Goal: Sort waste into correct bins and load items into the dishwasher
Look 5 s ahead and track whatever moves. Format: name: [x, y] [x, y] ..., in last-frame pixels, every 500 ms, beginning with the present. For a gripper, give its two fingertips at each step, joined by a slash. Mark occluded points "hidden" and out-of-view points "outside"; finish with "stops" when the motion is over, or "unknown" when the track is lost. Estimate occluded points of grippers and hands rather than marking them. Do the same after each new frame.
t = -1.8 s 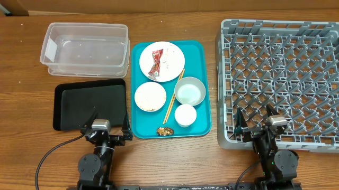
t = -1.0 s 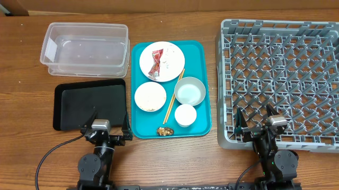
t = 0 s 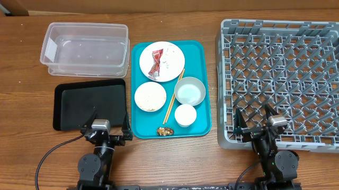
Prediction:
red wrapper: [156, 64] [156, 64] [156, 64] [156, 64] [156, 64] [156, 64] [157, 63] hidden hidden [109, 55] [109, 55]
robot's left gripper: [98, 111]/[126, 112] [101, 114]/[128, 115] [99, 106]/[127, 106] [102, 83]/[131, 84] [131, 50]/[154, 53] [148, 72]/[159, 74] [154, 70]/[154, 70] [123, 33]/[123, 33] [96, 45]/[107, 44] [136, 37]/[152, 37] [161, 58]/[172, 60]
robot's right gripper: [237, 109]/[264, 105] [238, 108]/[265, 104] [236, 95]/[264, 94] [229, 97]/[255, 97] [229, 97]/[255, 96] [229, 97]/[255, 96] [229, 98]/[255, 97] [229, 99]/[255, 99] stops

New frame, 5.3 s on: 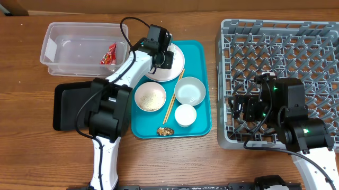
crumpled white napkin: [169, 57] [126, 31] [99, 55] [90, 59] hidden [90, 59] stops
white cup: [185, 115] [185, 115] [185, 115] [185, 115] [185, 115] [185, 115] [185, 115] [184, 108] [185, 66] [202, 66] [208, 69]
robot's left gripper: [166, 60]/[166, 60] [110, 36]/[110, 36] [89, 49]/[106, 47] [110, 49]/[128, 47] [157, 91]/[174, 96] [168, 108]/[183, 114] [174, 111]/[178, 113] [174, 114]/[174, 114] [171, 63]/[171, 63] [190, 63]/[190, 63] [197, 67]/[197, 67]
robot's right gripper: [229, 101]/[255, 100] [229, 101]/[255, 100] [229, 101]/[255, 100] [229, 101]/[255, 100] [254, 95]/[280, 105] [269, 102]/[294, 118] [268, 103]/[293, 119] [268, 104]/[293, 120] [251, 78]/[272, 84] [216, 86]/[219, 72] [208, 84]/[208, 68]

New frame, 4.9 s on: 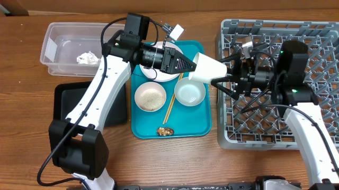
white cup: [208, 69] [208, 69] [208, 68] [228, 72] [293, 75] [316, 99] [329, 115] stops
robot's left gripper: [197, 67]/[197, 67] [197, 67]/[197, 67] [195, 67]/[197, 67] [136, 70]/[146, 67] [110, 70]/[121, 68] stops
robot's right gripper: [211, 82]/[213, 65] [207, 82]/[207, 66] [207, 78]/[208, 66] [219, 78]/[230, 78] [300, 80]/[317, 90] [333, 103]/outside [329, 108]/outside [318, 100]/[336, 124] [311, 83]/[317, 88] [335, 108]/[335, 108] outside

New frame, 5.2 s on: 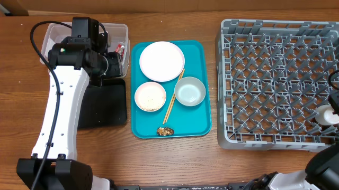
pale grey bowl: [190, 91] [190, 91] [190, 91] [190, 91] [190, 91] [190, 91] [190, 91] [190, 91] [205, 67] [252, 35] [307, 11]
robot's right gripper: [338, 110]/[338, 110] [337, 105]/outside [315, 70]/[324, 79] [221, 70]/[233, 71] [202, 87]/[213, 87] [203, 90]/[213, 90] [200, 92]/[209, 93] [202, 96]/[209, 96] [209, 89]/[209, 89] [284, 37]/[284, 37] outside

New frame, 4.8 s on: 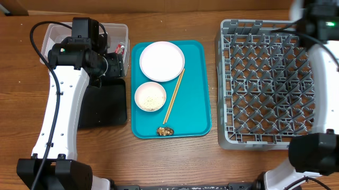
white cup: hidden [327, 113] [327, 113] [326, 113] [329, 105] hidden hidden [331, 105] [331, 106] [330, 109] [328, 112]
pale grey bowl: [307, 11] hidden hidden [326, 57] [308, 57] [298, 66] hidden [298, 66] [298, 66] [299, 68] hidden
robot's left gripper: [105, 73]/[124, 69] [104, 72]/[123, 68] [104, 72]/[123, 68] [104, 72]/[124, 68] [104, 72]/[124, 69] [104, 73]/[124, 69] [103, 73]/[124, 69] [103, 73]/[124, 69] [104, 73]/[124, 69] [104, 74]/[124, 70] [115, 73]/[136, 71]
robot's right gripper: outside outside outside [336, 66]/[336, 66] [307, 76]/[311, 77] [284, 68]/[305, 76] [259, 102]/[264, 104] [240, 115]/[245, 116] [231, 114]/[235, 115] [227, 111]/[235, 113] [240, 86]/[255, 89]

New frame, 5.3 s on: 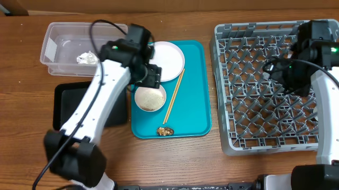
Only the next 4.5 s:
pale pink bowl: [150, 97] [150, 97] [150, 97] [147, 94] [121, 91] [108, 91] [101, 87] [96, 83] [96, 82] [120, 85]
rice: [151, 100] [151, 100] [151, 100] [147, 98] [120, 94] [104, 97] [97, 103] [94, 105] stops
robot's left gripper: [139, 82]/[159, 83] [158, 98]/[174, 102] [165, 99]/[167, 100] [161, 99]/[161, 99] [140, 91]/[140, 91] [115, 87]/[115, 87] [95, 80]/[95, 80] [94, 79]/[94, 79] [93, 77]/[93, 77] [106, 80]/[106, 80]

